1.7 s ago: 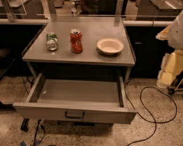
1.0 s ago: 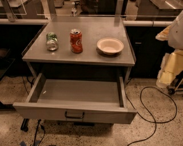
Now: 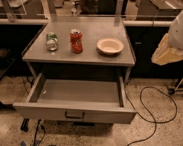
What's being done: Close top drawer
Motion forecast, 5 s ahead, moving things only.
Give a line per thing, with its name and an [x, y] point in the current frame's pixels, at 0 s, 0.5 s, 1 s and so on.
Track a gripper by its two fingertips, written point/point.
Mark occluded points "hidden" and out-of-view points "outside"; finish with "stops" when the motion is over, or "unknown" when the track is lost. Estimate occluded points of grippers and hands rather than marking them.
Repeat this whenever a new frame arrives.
robot gripper with yellow fingers: [152, 58]/[154, 62] [151, 67]/[152, 70] [146, 81]/[147, 84] [142, 92]/[143, 96] [138, 99]/[139, 103] [132, 108]/[134, 112] [128, 113]/[129, 117] [123, 118]/[124, 122] [117, 120]/[119, 124] [113, 119]/[114, 122] [110, 117]/[112, 120]

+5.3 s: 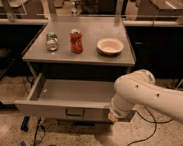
gray drawer with black handle: [78, 94] [79, 91] [79, 87] [79, 86] [79, 85] [79, 84] [79, 83] [80, 80] stops
robot gripper with yellow fingers: [109, 115]/[110, 118] [109, 108]/[111, 111] [109, 99]/[110, 102] [107, 97]/[109, 100] [106, 94]/[107, 97] [105, 91]/[105, 98] [106, 86]/[103, 104] [109, 80]/[102, 109] [107, 83]/[104, 106] [105, 88]/[105, 98] [102, 87]/[103, 90]

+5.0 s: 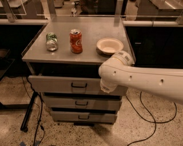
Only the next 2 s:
robot gripper with yellow fingers: [102, 87]/[103, 90] [100, 83]/[101, 86] [100, 81]/[100, 85] [100, 79]/[100, 88] [101, 76]/[100, 92]

